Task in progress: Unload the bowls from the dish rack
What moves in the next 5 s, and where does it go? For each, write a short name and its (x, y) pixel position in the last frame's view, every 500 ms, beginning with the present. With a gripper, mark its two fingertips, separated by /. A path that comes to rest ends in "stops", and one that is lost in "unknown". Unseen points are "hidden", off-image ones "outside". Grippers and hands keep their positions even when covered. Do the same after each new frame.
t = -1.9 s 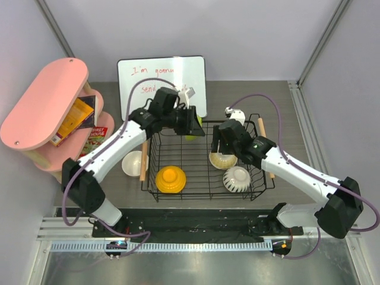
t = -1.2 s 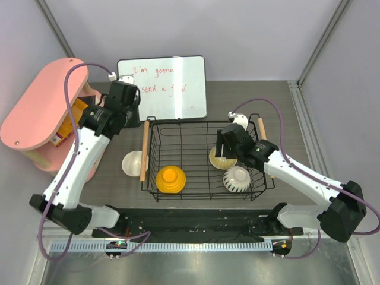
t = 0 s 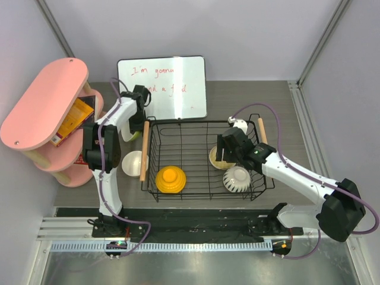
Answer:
green and white square bowl: (131, 131) (129, 141) (132, 141) stops
orange bowl: (170, 179) (170, 179) (170, 179) (170, 179) (170, 179) (170, 179) (170, 179) (170, 179) (171, 179) (180, 182) (194, 178)
robot's left gripper: (137, 136)/(142, 135) (134, 147)/(139, 147) (130, 143)/(145, 141) (135, 107)/(151, 104) (181, 155)/(197, 156) (174, 165)/(191, 166) (173, 165)/(190, 165) (173, 155)/(192, 156) (161, 172)/(181, 174) (166, 180)/(184, 181) (180, 172)/(200, 173)
robot's right gripper: (217, 154)/(232, 155) (216, 155)/(231, 155) (217, 155)/(232, 155) (217, 155)/(232, 156) (222, 160)/(233, 162) (195, 176)/(209, 175) (177, 173)/(194, 169) (186, 161)/(203, 159) (196, 173)/(213, 173) (201, 173)/(217, 174) (203, 173)/(220, 174)

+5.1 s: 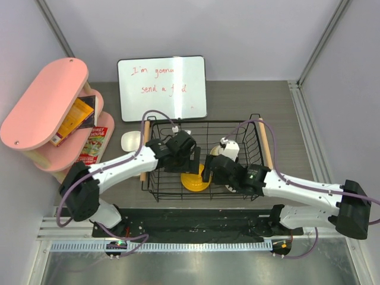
orange bowl: (195, 178) (195, 176) (196, 173) (193, 171) (191, 171) stops
white striped bowl: (236, 180) (236, 180) hidden hidden hidden (232, 182) (232, 180) (232, 179) (232, 179) (232, 183) (230, 191)
black wire dish rack: (206, 159) (206, 159) (206, 159) (203, 161) (201, 162) stops
robot's left gripper: (178, 171)/(198, 172) (175, 173)/(194, 173) (182, 175)/(199, 172) (179, 176)/(195, 174) (178, 176)/(194, 175) (176, 169)/(192, 166) stops
robot's right gripper: (203, 173)/(219, 174) (203, 174)/(219, 174) (206, 177)/(222, 178) (203, 178)/(218, 179) (203, 179)/(217, 180) (201, 165)/(216, 165) (202, 169)/(216, 168) (202, 168)/(217, 168) (202, 168)/(216, 168) (203, 168)/(216, 168) (204, 170)/(218, 170)

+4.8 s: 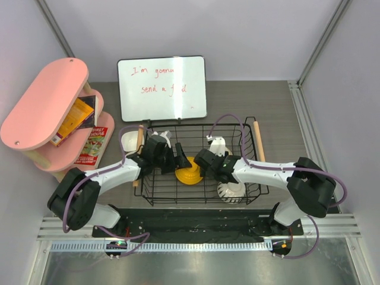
orange bowl: (189, 170) (190, 170) (190, 171) (192, 163) (194, 154) (194, 153) (193, 154) (195, 155) (201, 153) (200, 145) (199, 136)
white striped bowl: (231, 191) (230, 191) (228, 193) (226, 196) (221, 195) (220, 194) (220, 192) (220, 191) (221, 189) (224, 184) (228, 178)
pale yellow patterned bowl: (219, 159) (219, 159) (219, 161) (219, 164) (220, 165) (221, 165) (221, 166) (223, 164) (226, 162) (226, 157) (226, 152)
black wire dish rack: (200, 163) (200, 163) (201, 164) (202, 165) (202, 166) (202, 166) (202, 166) (202, 164) (203, 163) (206, 158) (209, 154)
robot's left gripper: (179, 170)/(192, 166) (179, 170)/(192, 166) (180, 170)/(193, 166) (197, 154)/(197, 154) (188, 158)/(198, 156) (185, 147)/(197, 145) (175, 157)/(186, 156) (185, 158)/(187, 158) (190, 157)/(190, 157) (191, 151)/(191, 151) (189, 148)/(189, 148)
robot's right gripper: (204, 170)/(218, 170) (204, 170)/(218, 170) (205, 172)/(221, 171) (201, 172)/(216, 172) (201, 171)/(216, 170) (200, 166)/(216, 166) (207, 159)/(223, 160) (228, 147)/(243, 150) (240, 142)/(241, 142) (236, 129)/(236, 129) (233, 121)/(240, 122)

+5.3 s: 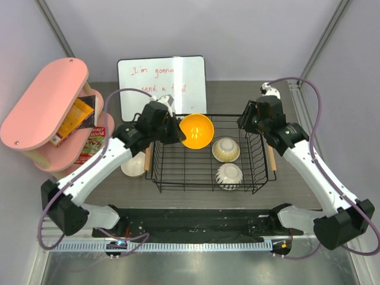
orange bowl: (196, 131) (137, 131) (123, 146) (132, 156) (134, 161) stops
robot's left gripper: (184, 137)/(185, 137) (123, 141)/(124, 140) (111, 159)/(111, 159) (124, 167)/(124, 167) (123, 173)/(134, 167) (114, 157)/(125, 150) (169, 138)/(184, 137) (198, 160)/(212, 160) (211, 170)/(225, 169) (212, 174)/(225, 173) (217, 179)/(228, 176)
robot's right gripper: (239, 121)/(246, 122) (218, 153)/(225, 153) (219, 151)/(227, 152) (220, 153)/(227, 154) (222, 154)/(229, 155) (229, 153)/(239, 154) (227, 160)/(242, 162) (231, 168)/(247, 171) (227, 171)/(242, 174) stops

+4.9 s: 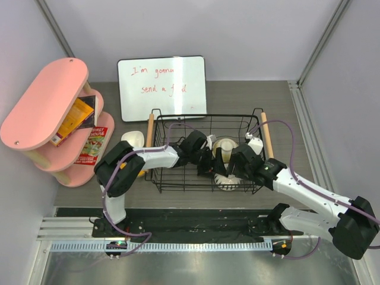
white striped bowl: (228, 178) (228, 178) (227, 177) (222, 172) (204, 163) (184, 160) (165, 145) (131, 147) (114, 171) (114, 182) (112, 181)
robot's left gripper: (216, 178)/(228, 176) (218, 179)/(229, 176) (220, 179)/(229, 176) (215, 170)/(224, 167) (194, 160)/(206, 158) (176, 151)/(189, 152) (162, 142)/(176, 142) (120, 135)/(136, 134) (117, 137)/(117, 137) (118, 142)/(118, 142) (118, 148)/(118, 148)
robot's right gripper: (227, 169)/(241, 173) (227, 168)/(240, 171) (226, 164)/(240, 167) (227, 154)/(242, 158) (229, 157)/(244, 161) (228, 160)/(243, 164) (227, 160)/(242, 164) (226, 160)/(241, 164) (223, 161)/(237, 164) stops

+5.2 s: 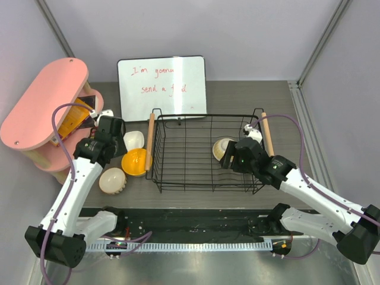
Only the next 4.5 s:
robot's left gripper: (113, 152)/(121, 149) (98, 166)/(115, 155) (104, 178)/(117, 164) (99, 182)/(110, 166) (92, 181)/(103, 165) (92, 178)/(102, 163) (101, 184)/(110, 168) (96, 191)/(107, 176) (95, 190)/(106, 176) (105, 194)/(115, 181)

